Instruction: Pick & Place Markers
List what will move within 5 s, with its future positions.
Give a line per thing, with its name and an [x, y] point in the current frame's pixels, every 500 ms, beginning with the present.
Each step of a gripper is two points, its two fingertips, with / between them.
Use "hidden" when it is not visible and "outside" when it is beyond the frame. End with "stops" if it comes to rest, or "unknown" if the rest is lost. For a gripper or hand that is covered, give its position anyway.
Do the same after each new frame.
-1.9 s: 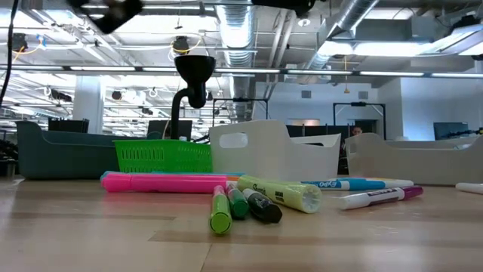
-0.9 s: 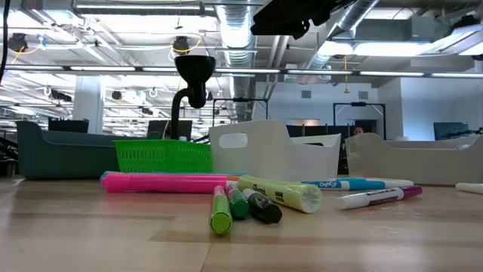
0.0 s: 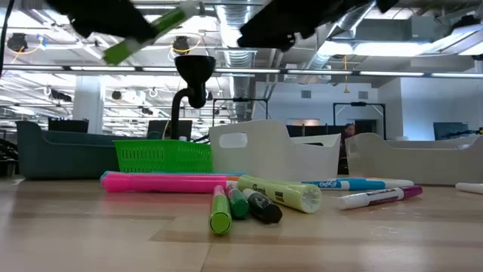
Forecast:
light green dry-erase marker: [153, 31] [176, 40] [191, 45] [213, 49] [265, 61] [317, 73] [371, 109] [380, 135] [390, 144] hidden hidden
robot's left gripper: [159, 43]/[160, 40] [187, 56]/[188, 54] [193, 52]/[195, 50] [196, 56]/[198, 53] [199, 60]/[203, 56] [199, 60]/[203, 55] [200, 59]/[202, 55] [200, 58]/[204, 54] [201, 57]/[204, 53] [199, 46]/[199, 38] [5, 29]/outside
robot's right gripper: [238, 33]/[235, 43] [203, 23]/[204, 35] [204, 33]/[205, 40] [204, 26]/[204, 32] [221, 54]/[220, 60] [308, 56]/[310, 58] [382, 103]/[386, 102] [376, 130]/[379, 130] [381, 137]/[387, 136] [395, 138]/[402, 135] [346, 92]/[352, 92]

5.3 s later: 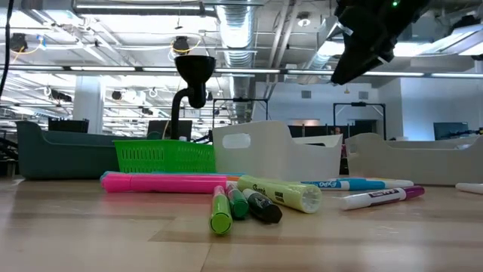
dark blue dry-erase marker: hidden hidden hidden hidden hidden hidden hidden hidden hidden [154, 54] [172, 56]
robot's left gripper: outside outside outside outside outside outside outside outside outside [77, 79]/[81, 72] [217, 64]/[220, 61]
robot's right gripper: [333, 82]/[338, 84] [330, 83]/[336, 85] [328, 82]/[334, 84] [325, 81]/[329, 83] [323, 81]/[328, 83] [316, 75]/[320, 77] [306, 68]/[310, 70] [304, 69]/[308, 72] [300, 65]/[304, 68] [279, 42]/[280, 49] [239, 56]/[236, 70]

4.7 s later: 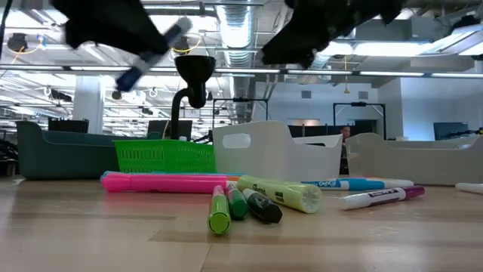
dark blue dry-erase marker: [154, 54] [184, 57] [214, 60] [242, 69] [264, 88] [335, 79] [391, 129] [386, 145] hidden hidden hidden
robot's left gripper: [165, 58]/[169, 54] [224, 67]/[227, 65] [239, 57]/[242, 54] [242, 58]/[246, 54] [242, 70]/[254, 68] [233, 33]/[244, 27] [234, 35]/[243, 30] [234, 35]/[243, 29] [235, 35]/[244, 29] [236, 28]/[237, 11] [180, 72]/[175, 59]
robot's right gripper: [262, 53]/[261, 61] [243, 46]/[237, 63] [242, 20]/[234, 37] [240, 31]/[238, 36] [267, 64]/[267, 68] [341, 53]/[342, 55] [380, 115]/[383, 117] [376, 135]/[379, 136] [401, 147]/[407, 146] [370, 66]/[367, 81] outside

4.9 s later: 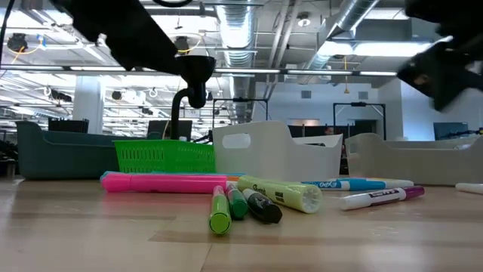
yellow highlighter: hidden hidden hidden [299, 33] [269, 20] [245, 17] [242, 22] [205, 24] hidden hidden hidden
pink and white Expo marker: hidden hidden hidden [455, 217] [408, 204] [377, 199] stops
robot's left gripper: [182, 71]/[176, 57] [194, 59]/[193, 45] [196, 55]/[196, 39] [207, 54]/[209, 38] [232, 21]/[235, 10] [238, 8]/outside [241, 9]/[242, 4] [210, 18]/[213, 16] [127, 75]/[130, 73] [83, 130]/[86, 131] [90, 156]/[94, 159]
robot's right gripper: [481, 91]/[442, 109] outside outside [397, 43]/[379, 48] [251, 13]/[249, 18] [237, 23]/[237, 28] [237, 22]/[237, 28] [271, 32]/[272, 37] [288, 16]/[285, 26] [285, 19]/[283, 28] [283, 14]/[281, 21]

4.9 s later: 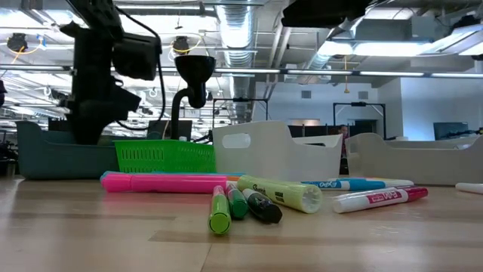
pink highlighter: [165, 183] [165, 183] [165, 183] [165, 183] [165, 183] [165, 114] [138, 94] [92, 138] hidden hidden hidden
robot's left gripper: [86, 153]/[89, 155] [117, 131]/[123, 131] [159, 34]/[153, 20] [153, 137]/[142, 131] [146, 179]/[139, 181] [140, 163]/[137, 162] [130, 58]/[129, 53] [78, 139]/[81, 139] [57, 161]/[61, 163] [99, 130]/[103, 129] [148, 100]/[145, 92]
robot's right gripper: [284, 16]/[282, 23] [282, 3]/[277, 17] [253, 68]/[253, 75] [251, 75]/[250, 82] [252, 74]/[251, 82] [253, 74]/[251, 80] [261, 22]/[258, 32] [262, 22]/[258, 30] [262, 20]/[257, 29] [229, 53]/[225, 63] [215, 119]/[213, 122]

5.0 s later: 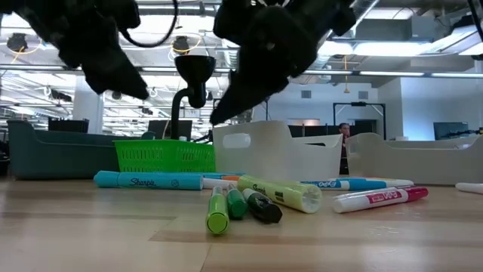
blue Sharpie highlighter: [149, 181] [149, 181] [131, 181] [140, 108] [109, 118] [83, 143] hidden hidden hidden hidden hidden
robot's left gripper: [148, 100]/[145, 92] [150, 169]/[147, 168] [131, 191]/[127, 191] [146, 126]/[144, 122] [113, 115]/[115, 114] [94, 150]/[97, 151] [97, 147]/[101, 149] [167, 62]/[166, 51] [159, 147]/[157, 144] [170, 165]/[170, 166] [172, 169]/[170, 170]
robot's right gripper: [215, 119]/[213, 122] [269, 76]/[267, 80] [280, 36]/[275, 42] [249, 46]/[247, 52] [247, 45]/[244, 51] [253, 54]/[250, 62] stops

